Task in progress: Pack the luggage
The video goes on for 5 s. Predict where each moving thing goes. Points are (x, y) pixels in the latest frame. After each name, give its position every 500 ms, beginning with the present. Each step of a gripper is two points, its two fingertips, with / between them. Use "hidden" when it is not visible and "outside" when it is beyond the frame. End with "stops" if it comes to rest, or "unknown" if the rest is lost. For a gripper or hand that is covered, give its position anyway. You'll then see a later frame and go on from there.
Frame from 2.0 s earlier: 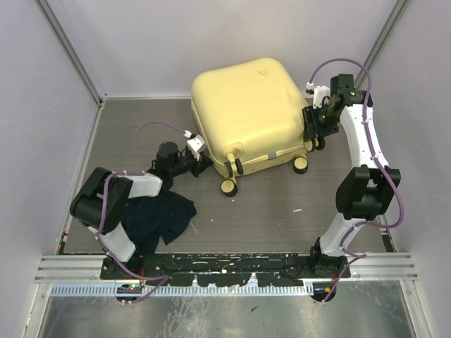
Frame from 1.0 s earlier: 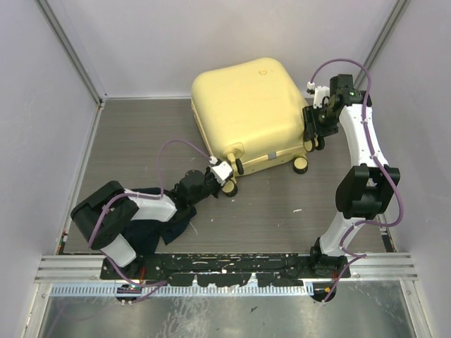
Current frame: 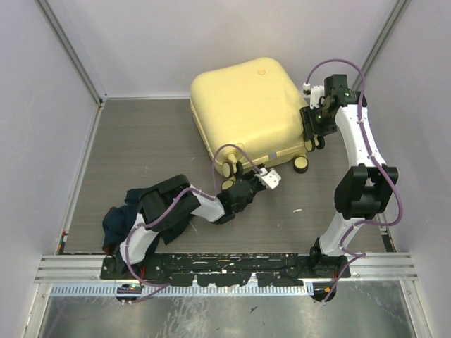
yellow hard-shell suitcase: (249, 119) (249, 119) (251, 119) (253, 118) (254, 118) (254, 118) (249, 119) (218, 131) (209, 137) stops
robot's left gripper: (265, 166)/(265, 167) (290, 158)/(290, 159) (292, 164)/(299, 180) (240, 132)/(253, 150) (190, 133)/(209, 146) (165, 134)/(186, 143) (142, 138)/(164, 142) (138, 130)/(160, 137) (156, 110)/(174, 126) (188, 123)/(198, 146) (214, 157)/(215, 183)
robot's right gripper: (303, 139)/(315, 136) (303, 139)/(315, 136) (300, 136)/(311, 134) (310, 134)/(321, 132) (326, 84)/(344, 84) (301, 101)/(313, 103) (284, 99)/(293, 98) (244, 102)/(254, 99) (329, 89)/(347, 88) (301, 157)/(310, 162) (272, 163)/(279, 162)

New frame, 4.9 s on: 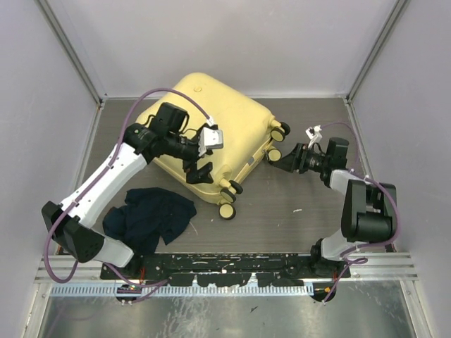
yellow hard-shell suitcase: (207, 138) (207, 138) (207, 138) (207, 138) (211, 138) (213, 137) (209, 136) (208, 134) (210, 133) (223, 127) (224, 126)
robot's left gripper: (213, 155)/(214, 181) (219, 163)/(217, 190) (241, 176)/(232, 201) (235, 194)/(224, 211) (229, 195)/(218, 210) (225, 197)/(212, 210) (215, 196)/(201, 208) (181, 144)/(191, 166) (155, 140)/(171, 133) (174, 107)/(189, 105) (165, 114)/(184, 117)
robot's right gripper: (274, 163)/(281, 163) (264, 156)/(266, 155) (262, 158)/(263, 158) (263, 160)/(263, 160) (275, 158)/(275, 158) (288, 148)/(288, 148) (280, 139)/(280, 139) (274, 140)/(274, 140) (275, 143)/(276, 143) (280, 159)/(280, 159) (265, 174)/(265, 174)

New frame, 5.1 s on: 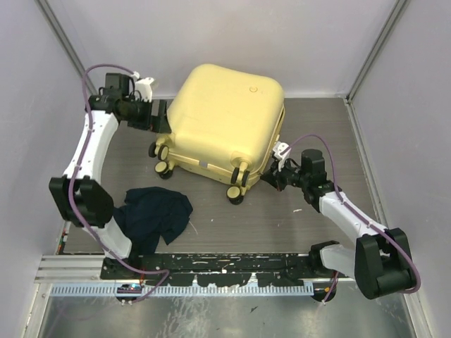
yellow hard-shell suitcase: (223, 127) (222, 127) (224, 126) (230, 123) (222, 122) (219, 123) (219, 123) (224, 125) (233, 129) (233, 131) (233, 133)
robot's left gripper: (152, 126)/(172, 130) (152, 146)/(166, 150) (157, 144)/(166, 148) (163, 123)/(173, 130) (151, 124)/(167, 142) (179, 165)/(192, 185) (191, 165)/(199, 174) (190, 164)/(196, 174) (181, 162)/(184, 173) (170, 156)/(171, 167) (168, 154)/(168, 166)
robot's right gripper: (260, 176)/(261, 176) (256, 178)/(256, 177) (268, 173)/(268, 173) (258, 168)/(258, 168) (236, 172)/(237, 172) (229, 175)/(230, 174) (235, 174)/(235, 173) (258, 164)/(259, 164) (279, 171)/(279, 171) (293, 174)/(293, 174) (300, 159)/(300, 159)

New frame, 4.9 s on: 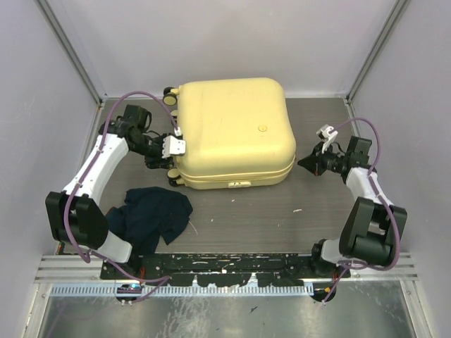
yellow hard-shell suitcase: (233, 133) (230, 134) (228, 134) (225, 136) (223, 141) (215, 143) (216, 141) (229, 137) (233, 136) stops
robot's left gripper: (169, 154)/(168, 166) (164, 151)/(163, 163) (158, 138)/(168, 155) (174, 125)/(185, 121) (190, 96)/(202, 101) (151, 120)/(172, 124) (147, 129)/(160, 119) (174, 101)/(188, 99) (203, 131)/(216, 155) (234, 155)/(237, 183) (231, 154)/(233, 179)
robot's right gripper: (300, 161)/(300, 161) (289, 147)/(289, 147) (285, 147)/(285, 147) (282, 154)/(282, 154) (271, 176)/(272, 176) (251, 185)/(251, 185) (251, 186)/(251, 186) (250, 187)/(250, 187) (247, 185)/(247, 185) (247, 185)/(247, 185) (273, 177)/(273, 177)

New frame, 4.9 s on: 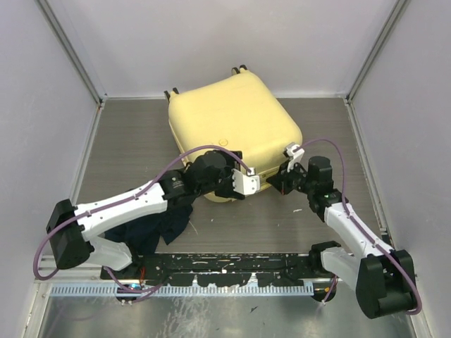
yellow hard-shell suitcase: (233, 135) (229, 130) (226, 128) (225, 128) (225, 128) (225, 129) (225, 132) (224, 134) stops
robot's left gripper: (231, 154)/(233, 180) (216, 144)/(221, 169) (224, 179)/(224, 198) (242, 193)/(242, 210) (240, 182)/(242, 198) (239, 182)/(240, 186) (231, 190)/(231, 193) (227, 194)/(227, 197) (233, 184)/(231, 206) (209, 135)/(223, 157) (154, 121)/(173, 124)
robot's right gripper: (268, 178)/(268, 178) (276, 172)/(276, 172) (261, 173)/(261, 172) (262, 174)/(262, 174) (263, 176)/(263, 176) (266, 175)/(267, 174) (285, 175)/(286, 175) (287, 161)/(287, 160) (283, 157)/(291, 154) (288, 150)/(306, 144) (290, 141)/(308, 140)

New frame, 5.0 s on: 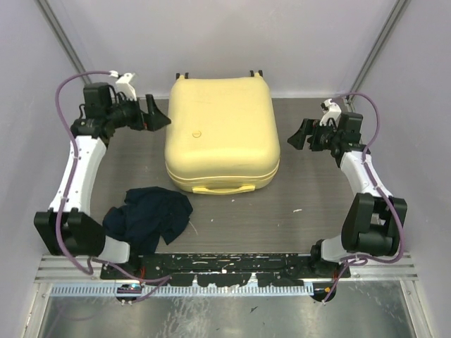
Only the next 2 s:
yellow hard-shell suitcase: (222, 134) (222, 134) (234, 137) stops
robot's left gripper: (152, 118)/(170, 120) (170, 123)/(179, 114) (182, 127)/(193, 123) (180, 131)/(194, 128) (135, 118)/(157, 117)
robot's right gripper: (290, 140)/(308, 140) (280, 137)/(298, 137) (289, 145)/(308, 144) (293, 155)/(314, 154) (304, 136)/(326, 135)

